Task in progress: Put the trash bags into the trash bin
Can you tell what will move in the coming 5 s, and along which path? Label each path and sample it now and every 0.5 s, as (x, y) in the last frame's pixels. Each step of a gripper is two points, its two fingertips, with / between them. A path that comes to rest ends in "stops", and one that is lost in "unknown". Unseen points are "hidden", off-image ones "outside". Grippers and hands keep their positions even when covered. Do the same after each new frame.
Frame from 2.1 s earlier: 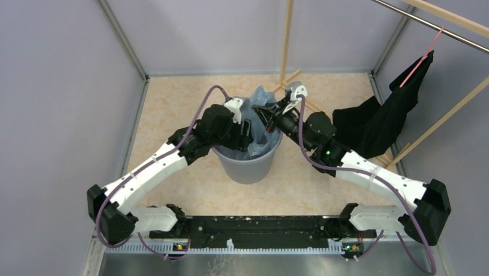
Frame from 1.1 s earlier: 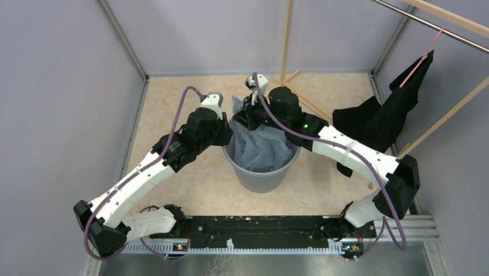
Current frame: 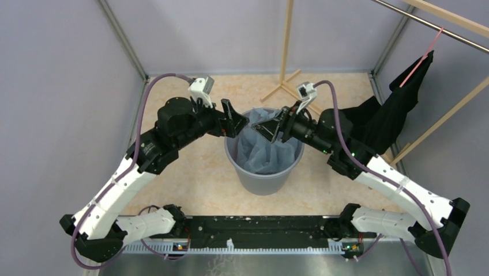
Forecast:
translucent blue trash bag: (266, 143) (266, 143) (265, 143) (266, 146) (265, 146) (267, 146) (267, 146) (266, 146) (264, 145) (260, 143) (260, 135)
robot's left gripper: (227, 115)/(248, 119) (246, 112)/(263, 117) (254, 113)/(254, 113) (232, 117)/(232, 117) (246, 118)/(262, 125) (251, 117)/(265, 119) (257, 121)/(257, 121) (252, 122)/(252, 122) (218, 125)/(218, 125) (212, 132)/(212, 132) (211, 114)/(211, 114)
robot's right gripper: (253, 124)/(263, 119) (261, 123)/(268, 119) (266, 127)/(271, 124) (262, 125)/(264, 124) (271, 131)/(277, 128) (270, 124)/(278, 126) (270, 117)/(276, 124) (262, 118)/(262, 118) (274, 107)/(274, 107) (243, 103)/(243, 103) (250, 91)/(250, 91)

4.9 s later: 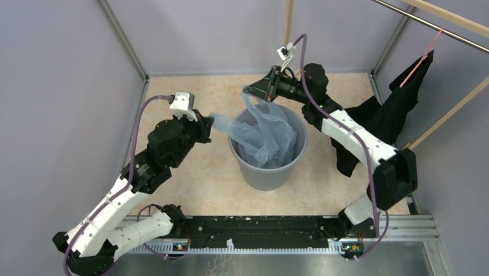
translucent blue trash bag: (260, 134) (260, 137) (262, 139) (260, 139) (260, 140) (260, 140) (260, 141) (253, 147) (243, 133) stops
gray trash bin: (267, 147) (268, 147) (268, 147) (268, 147) (268, 147) (268, 147) (268, 147) (258, 153) (246, 138) stops
robot's left gripper: (212, 118)/(212, 118) (202, 122)/(202, 122) (193, 129)/(193, 129) (193, 144)/(193, 144) (198, 149)/(198, 149) (201, 148)/(201, 148) (203, 148)/(203, 148) (204, 149)/(204, 149) (203, 142)/(203, 142) stops
robot's right gripper: (244, 89)/(244, 89) (295, 126)/(295, 126) (325, 147)/(325, 147) (348, 167)/(348, 167) (308, 163)/(321, 159) (296, 136)/(311, 131) (305, 138)/(322, 138) (282, 131)/(284, 130) (266, 105)/(267, 105) (263, 104)/(285, 97) (235, 133)/(254, 126)

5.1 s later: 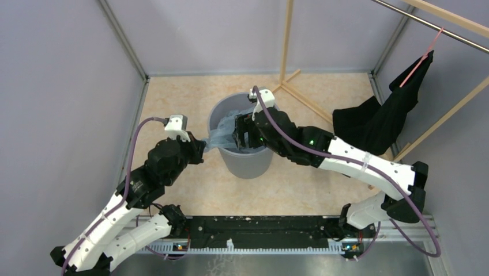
translucent blue trash bag: (240, 132) (239, 131) (248, 129) (254, 129) (252, 131) stops
robot's left gripper: (205, 142)/(205, 142) (203, 141)/(203, 141) (194, 138)/(194, 138) (188, 142)/(188, 142) (185, 153)/(185, 153) (193, 162)/(193, 162) (208, 159)/(208, 159) (192, 155)/(212, 153) (186, 143)/(210, 146) (217, 123)/(238, 131) (220, 122)/(230, 126)
robot's right gripper: (233, 135)/(251, 128) (240, 131)/(242, 130) (315, 114)/(315, 114) (316, 136)/(316, 136) (316, 146)/(317, 146) (306, 154)/(309, 154) (301, 153)/(307, 153) (294, 144)/(312, 141) (302, 140)/(327, 134) (272, 128)/(293, 116) (266, 114)/(285, 103)

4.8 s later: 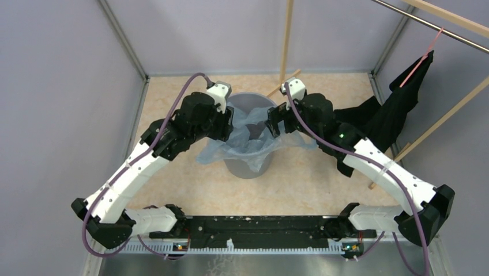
translucent blue trash bag: (253, 137) (249, 130) (249, 126) (249, 124) (248, 125) (247, 129) (247, 130) (254, 128) (258, 126) stops
gray trash bin: (246, 136) (246, 136) (246, 136) (246, 136) (247, 136) (248, 137) (248, 138) (254, 135) (259, 134) stops
robot's left gripper: (219, 123)/(232, 128) (223, 113)/(229, 115) (212, 103)/(215, 103) (208, 95)/(208, 95) (204, 108)/(208, 108) (176, 119)/(199, 115) (181, 142)/(198, 139) (214, 148)/(226, 143) (224, 155)/(232, 151) (220, 165)/(229, 160) (211, 163)/(227, 156)
robot's right gripper: (265, 122)/(285, 109) (271, 99)/(276, 97) (267, 95)/(277, 90) (272, 92)/(272, 92) (270, 95)/(272, 95) (275, 104)/(275, 104) (282, 107)/(284, 106) (282, 113)/(285, 113) (286, 114)/(289, 114) (288, 119)/(291, 119) (297, 119)/(312, 120)

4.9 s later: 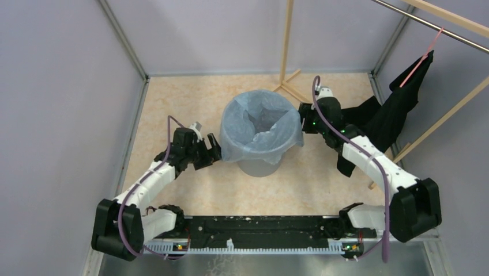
robot's left gripper: (212, 163)/(227, 156) (205, 157)/(222, 151) (191, 151)/(210, 145) (206, 149)/(223, 144) (215, 163)/(230, 158) (213, 159)/(229, 156) stops
robot's right gripper: (293, 122)/(305, 123) (303, 119)/(321, 119) (299, 144)/(309, 144) (306, 113)/(326, 113) (249, 106)/(268, 98) (246, 130)/(264, 121) (245, 130)/(265, 121) (246, 109)/(267, 103) (244, 134)/(265, 126) (242, 136)/(263, 128) (249, 119)/(270, 113)

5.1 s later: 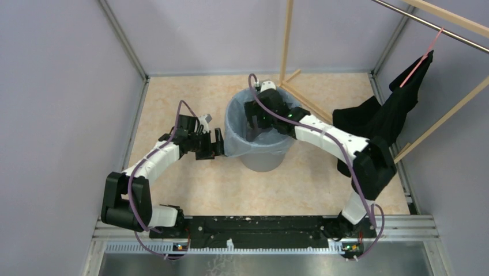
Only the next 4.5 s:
translucent blue trash bag: (263, 121) (264, 120) (264, 120) (264, 120) (264, 120) (252, 122) (180, 136) (165, 156) stops
gray trash bin: (264, 128) (264, 127) (264, 127) (264, 127) (264, 127) (251, 129) (182, 141) (166, 160) stops
robot's left gripper: (215, 157)/(230, 154) (214, 157)/(229, 154) (212, 156)/(228, 153) (197, 150)/(215, 146) (184, 123)/(204, 119) (186, 111)/(205, 113) (181, 114)/(201, 121) (180, 112)/(201, 119) (171, 106)/(194, 111) (175, 94)/(197, 100)
robot's right gripper: (248, 122)/(268, 117) (247, 131)/(267, 126) (246, 129)/(265, 124) (256, 90)/(280, 84) (287, 100)/(307, 99) (264, 111)/(279, 112) (193, 130)/(209, 129) (171, 143)/(190, 137) (215, 118)/(236, 110) (297, 113)/(318, 103)

